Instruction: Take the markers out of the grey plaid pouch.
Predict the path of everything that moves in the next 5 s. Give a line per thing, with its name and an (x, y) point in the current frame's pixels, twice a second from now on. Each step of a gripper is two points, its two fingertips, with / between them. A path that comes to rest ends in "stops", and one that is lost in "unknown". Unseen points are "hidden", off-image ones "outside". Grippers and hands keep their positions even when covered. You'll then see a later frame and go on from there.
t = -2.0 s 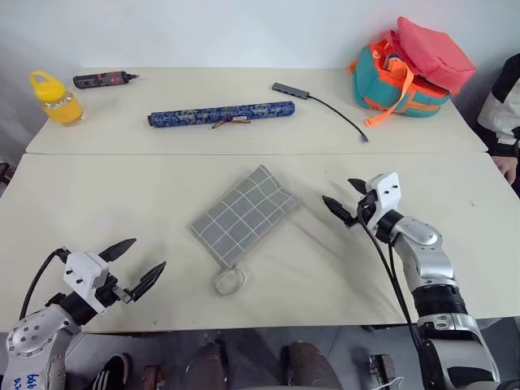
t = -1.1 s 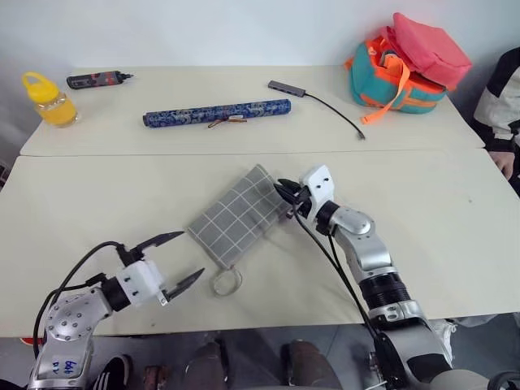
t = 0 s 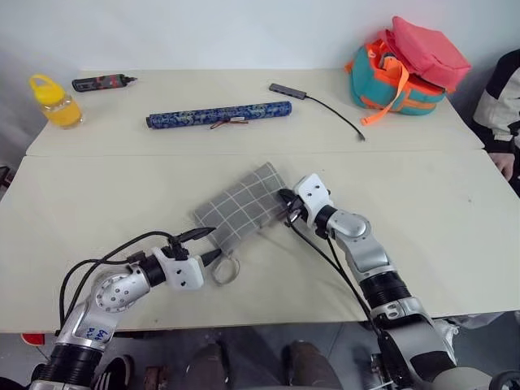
left gripper: (216, 228)/(222, 250) (218, 238)/(220, 260) (224, 222)/(219, 246) (222, 219)/(217, 232) (224, 219)/(218, 229) (228, 219)/(223, 229) (228, 220)/(223, 230) (217, 222)/(212, 231) (206, 223)/(201, 233) (208, 223)/(204, 232) (211, 216)/(208, 224)
right gripper: (277, 192)/(280, 190) (276, 192)/(279, 190) (278, 192)/(281, 191) (277, 195)/(280, 192) (256, 253)/(264, 237) (230, 247)/(241, 233) (237, 241)/(242, 236) (273, 224)/(279, 220) (308, 209)/(314, 205) (311, 207)/(316, 198) (292, 200)/(296, 191)

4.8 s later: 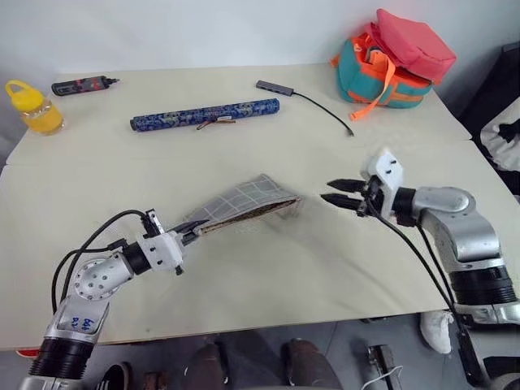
grey plaid pouch: (242, 205) (248, 202) (251, 202) (254, 202) (271, 210) (286, 214) (285, 209) (283, 203) (280, 201) (278, 201) (281, 197)
left gripper: (210, 219)/(206, 228) (214, 210)/(213, 217) (218, 210)/(217, 217) (221, 210)/(222, 216) (240, 219)/(242, 224) (258, 226)/(261, 231) (257, 222)/(260, 227) (256, 218)/(259, 223) (251, 218)/(254, 222) (248, 219)/(251, 223) (250, 213)/(253, 218)
right gripper: (319, 195)/(326, 184) (252, 206)/(252, 202) (249, 210)/(249, 205) (247, 212)/(248, 208) (260, 217)/(259, 212) (275, 223)/(273, 214) (273, 219)/(273, 206) (271, 215)/(274, 198) (266, 214)/(269, 197) (263, 215)/(266, 199) (267, 211)/(270, 195)

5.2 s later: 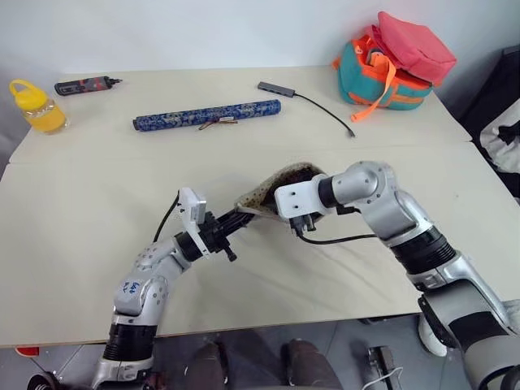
grey plaid pouch: (283, 194) (277, 196) (278, 197) (278, 194) (277, 190) (279, 194) (280, 194) (275, 188) (262, 177) (240, 164) (245, 167)
green highlighter: hidden hidden hidden hidden hidden hidden hidden (287, 188) (299, 181) (331, 186) (334, 186)
left gripper: (251, 209)/(255, 214) (250, 201)/(254, 206) (250, 204)/(254, 209) (251, 204)/(255, 209) (252, 205)/(255, 210) (253, 209)/(256, 214) (253, 210)/(257, 215) (246, 201)/(250, 206) (228, 191)/(232, 196) (205, 180)/(210, 184) (210, 181)/(214, 185)
right gripper: (270, 209)/(273, 192) (266, 210)/(268, 195) (267, 212)/(269, 197) (270, 207)/(270, 192) (273, 202)/(271, 186) (271, 206)/(269, 194) (273, 205)/(272, 197) (287, 195)/(285, 183) (303, 189)/(302, 175) (334, 194)/(335, 180) (332, 200)/(338, 173)

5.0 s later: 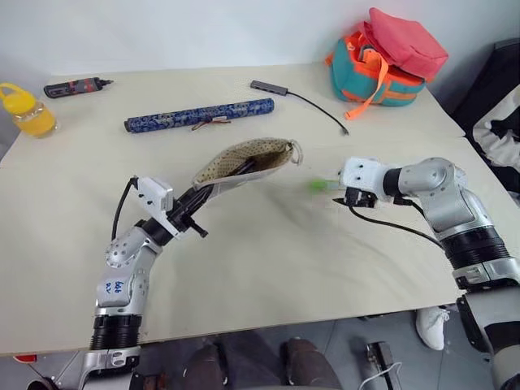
grey plaid pouch: (245, 167) (253, 172) (267, 194) (274, 212) (275, 209) (275, 211) (273, 210) (270, 205) (250, 181) (177, 153) (162, 172)
black marker with red cap: hidden hidden hidden hidden hidden hidden hidden (278, 206) (270, 184) (282, 182) (290, 200)
left gripper: (210, 181)/(214, 185) (221, 185)/(226, 189) (242, 200)/(246, 204) (250, 218)/(253, 222) (250, 215)/(253, 219) (250, 217)/(253, 221) (248, 219)/(251, 223) (245, 209)/(249, 213) (219, 184)/(224, 188) (146, 161)/(153, 166) (141, 187)/(155, 205)
right gripper: (332, 200)/(338, 173) (275, 163)/(269, 148) (291, 188)/(288, 179) (279, 209)/(277, 199) (271, 213)/(270, 201) (266, 219)/(266, 205) (264, 217)/(263, 209) (278, 207)/(276, 201) (272, 190)/(274, 182) (283, 187)/(285, 178) (290, 212)/(293, 193)

